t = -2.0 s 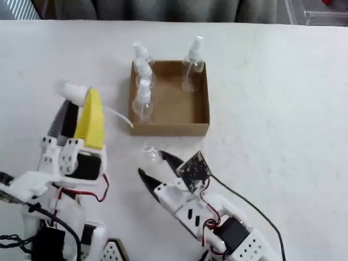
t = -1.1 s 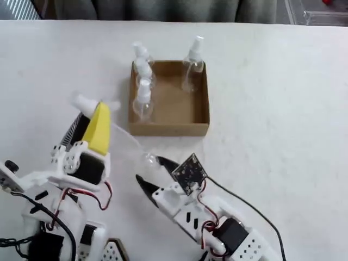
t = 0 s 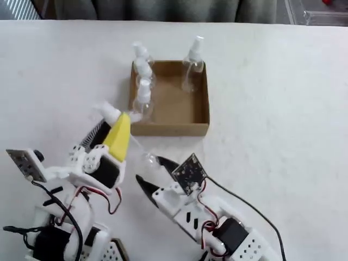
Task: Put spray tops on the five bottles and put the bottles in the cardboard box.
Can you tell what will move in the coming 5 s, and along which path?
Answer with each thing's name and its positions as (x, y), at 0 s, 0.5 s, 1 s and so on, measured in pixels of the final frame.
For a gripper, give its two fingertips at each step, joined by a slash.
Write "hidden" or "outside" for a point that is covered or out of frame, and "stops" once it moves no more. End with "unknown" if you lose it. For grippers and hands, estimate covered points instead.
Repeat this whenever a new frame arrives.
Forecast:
white spray top: (114, 117) (120, 120) (132, 128) (140, 132) (146, 138) (149, 139) (151, 141) (151, 139) (155, 136) stops
clear plastic bottle: (154, 171) (154, 171) (156, 170) (156, 170) (156, 170) (157, 169) (158, 168) (158, 166) (161, 164) stops
left gripper: (109, 115)/(125, 113) (116, 119)/(131, 116) (128, 127)/(144, 126) (134, 131)/(150, 131) (140, 136)/(156, 137) (143, 136)/(165, 143) (145, 136)/(174, 148) (142, 135)/(178, 150) (133, 136)/(171, 148) (113, 125)/(131, 132) (108, 115)/(112, 116)
right gripper: (135, 175)/(157, 156) (136, 175)/(157, 156) (137, 174)/(158, 154) (138, 173)/(158, 154) (138, 173)/(159, 154) (139, 172)/(160, 153) (141, 171)/(162, 152) (142, 170)/(163, 150) (146, 165)/(168, 148) stops

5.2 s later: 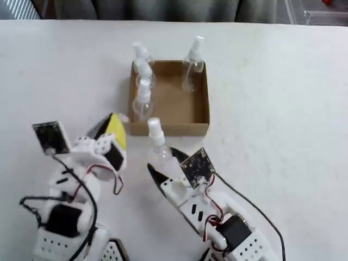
white spray top: (157, 135) (152, 138) (152, 138) (152, 136) (148, 132) (152, 125) (171, 114) (190, 103) (200, 95) (185, 78) (158, 72)
clear plastic bottle: (162, 163) (158, 166) (158, 165) (159, 163) (155, 148) (159, 134) (175, 125) (191, 117) (197, 111) (175, 102) (149, 104)
left gripper: (112, 113)/(115, 114) (131, 119)/(134, 120) (116, 119)/(119, 121) (93, 118)/(96, 119) (92, 124)/(96, 125) (96, 131)/(100, 132) (99, 136)/(102, 137) (102, 144)/(105, 145) (106, 148)/(109, 150) (123, 138)/(127, 140) (154, 145)/(158, 148)
right gripper: (147, 163)/(170, 147) (143, 168)/(164, 150) (142, 167)/(164, 149) (142, 164)/(165, 147) (139, 152)/(162, 133) (143, 139)/(167, 119) (160, 127)/(185, 110) (176, 115)/(205, 102) (184, 107)/(214, 97) (163, 96)/(195, 88) (138, 94)/(169, 83)

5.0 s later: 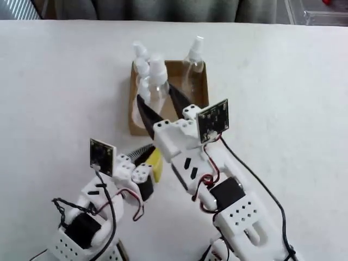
white spray top: (158, 72) (162, 80) (158, 81) (136, 88) (151, 97) (177, 83) (187, 80) (197, 76) (196, 75) (194, 75) (195, 78)
clear plastic bottle: (149, 104) (153, 111) (149, 111) (130, 115) (138, 120) (165, 108) (179, 104) (193, 100) stops
left gripper: (154, 145)/(158, 148) (146, 136)/(150, 138) (146, 135)/(150, 136) (146, 135)/(150, 136) (145, 137)/(148, 138) (137, 148)/(141, 151) (120, 153)/(124, 156) (103, 159)/(107, 161) (100, 160)/(104, 162) stops
right gripper: (138, 94)/(169, 83) (142, 104)/(172, 92) (138, 105)/(168, 92) (118, 113)/(148, 97) (129, 118)/(160, 104) (155, 102)/(185, 93) (167, 98)/(196, 90) (180, 94)/(207, 87) (181, 92)/(208, 86) (180, 91)/(206, 86) (182, 93)/(207, 88)

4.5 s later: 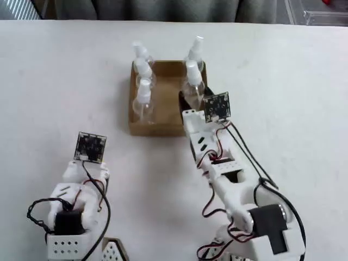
white spray top: (194, 75) (195, 78) (197, 81) (198, 82) (198, 82) (197, 82) (194, 82) stops
right gripper: (180, 91)/(206, 86) (182, 93)/(207, 88) (184, 95)/(207, 90) (184, 96)/(208, 91) (184, 96)/(209, 91) (183, 96)/(209, 90) (181, 97)/(210, 90) (179, 97)/(213, 90) (181, 96)/(218, 90) (186, 98)/(225, 91) (203, 101)/(244, 97)

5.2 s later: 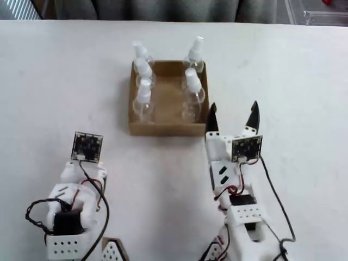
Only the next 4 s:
left gripper: (97, 160)/(101, 162) (97, 160)/(101, 162) (97, 160)/(101, 162) (97, 160)/(101, 162) (97, 160)/(101, 162) (98, 163)/(102, 164) (98, 177)/(102, 179) stops
right gripper: (214, 102)/(256, 100) (227, 111)/(269, 112) (224, 126)/(265, 126) (221, 153)/(259, 152) (221, 168)/(231, 168) (222, 180)/(228, 180) stops

